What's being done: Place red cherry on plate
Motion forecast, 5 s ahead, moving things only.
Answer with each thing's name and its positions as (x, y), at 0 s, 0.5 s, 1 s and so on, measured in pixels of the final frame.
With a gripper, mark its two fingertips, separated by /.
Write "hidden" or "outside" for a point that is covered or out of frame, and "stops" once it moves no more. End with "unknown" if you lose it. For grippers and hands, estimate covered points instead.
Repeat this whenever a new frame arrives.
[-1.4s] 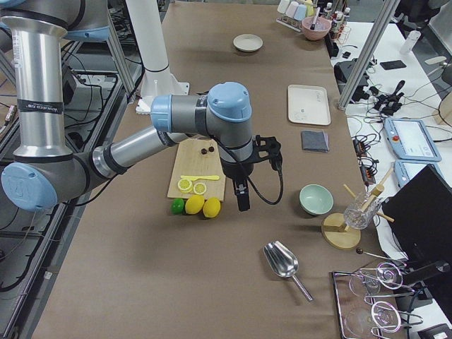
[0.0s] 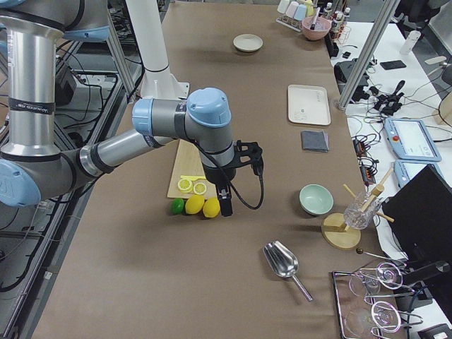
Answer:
robot's left gripper: outside (250, 7)/(247, 10) (252, 20)/(248, 23) (255, 28)/(251, 30) (252, 33)/(248, 36) (251, 37)/(247, 39) (250, 38)/(247, 40) (248, 38)/(246, 39) (245, 38)/(245, 38) (247, 37)/(247, 37) (257, 28)/(257, 28)
robot's right gripper: (223, 189)/(227, 215) (211, 190)/(213, 216) (209, 191)/(210, 217) stops

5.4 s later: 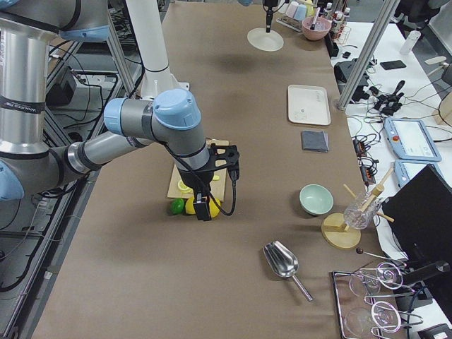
round cream plate: (266, 40) (257, 60) (248, 80) (241, 97) stops
robot's left gripper: (267, 34)/(267, 34) (254, 61)/(254, 61) (241, 79)/(241, 80) (242, 87)/(242, 88) (244, 86)/(243, 89) (254, 69)/(253, 73) (257, 39)/(255, 42) (253, 21)/(250, 23) (252, 18)/(249, 20) stops
robot's right gripper: (208, 192)/(208, 219) (207, 194)/(206, 221) (206, 194)/(205, 221) (206, 194)/(205, 222) (204, 195)/(202, 223) (208, 191)/(207, 219) (235, 165)/(236, 188) (243, 127)/(243, 146) (234, 111)/(232, 127) (228, 118)/(225, 131) (225, 135)/(223, 148)

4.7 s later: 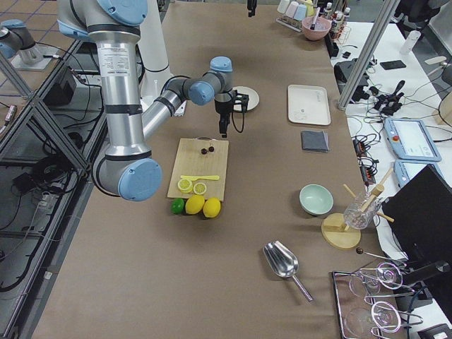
pair of dark red cherries: (208, 150) (208, 150) (208, 150) (208, 150) (208, 150) (208, 150) (208, 150) (208, 148) (217, 138) (233, 123) (247, 106)
robot's right gripper: (227, 124)/(225, 137) (223, 141)/(221, 154) (219, 143)/(216, 156) (215, 145)/(212, 158) (211, 146)/(208, 157) (208, 148)/(206, 157) (208, 149)/(206, 155) (207, 149)/(205, 153) (211, 144)/(210, 147) (230, 128)/(229, 131) (252, 99)/(251, 103)

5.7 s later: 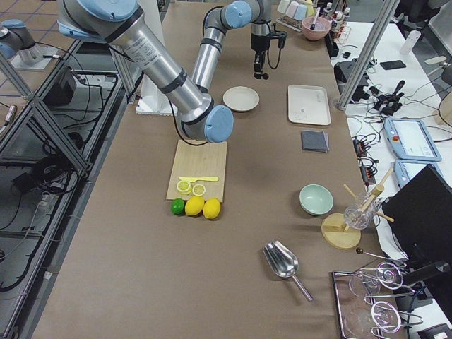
pair of dark red cherries: (262, 76) (254, 83) (245, 90) (243, 94) (243, 97) (243, 97) (243, 97) (243, 97) (243, 97) hidden hidden
robot's left gripper: (254, 16)/(251, 18) (254, 15)/(251, 17) (254, 15)/(251, 17) (254, 15)/(251, 17) (254, 15)/(251, 17) (254, 16)/(251, 18) (254, 16)/(251, 18) (254, 17)/(251, 19) (256, 15)/(252, 17) outside/(254, 1) outside
robot's right gripper: (257, 76)/(256, 78) (244, 82)/(244, 84) (242, 92)/(241, 94) (241, 99)/(241, 101) (244, 95)/(241, 101) (248, 80)/(245, 89) (256, 75)/(254, 86) (261, 106)/(261, 120) (248, 130)/(251, 147) (244, 162)/(251, 184) (243, 186)/(252, 210)

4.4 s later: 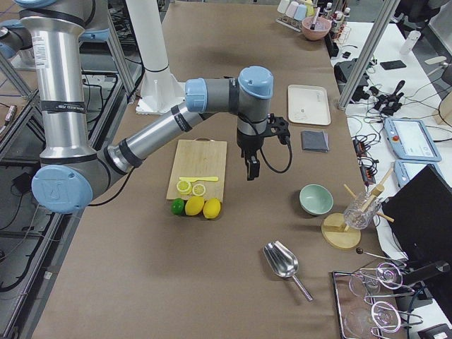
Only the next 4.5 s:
robot's left gripper: (259, 0)/(254, 3) outside outside outside outside outside outside/(267, 4) outside/(267, 2) stops
robot's right gripper: (244, 158)/(250, 179) (244, 183)/(253, 208) (233, 195)/(240, 221) (270, 208)/(276, 236) (277, 192)/(283, 219) (268, 183)/(274, 208) (275, 195)/(281, 221) (273, 206)/(278, 232) (268, 215)/(272, 241) (267, 219)/(271, 245)

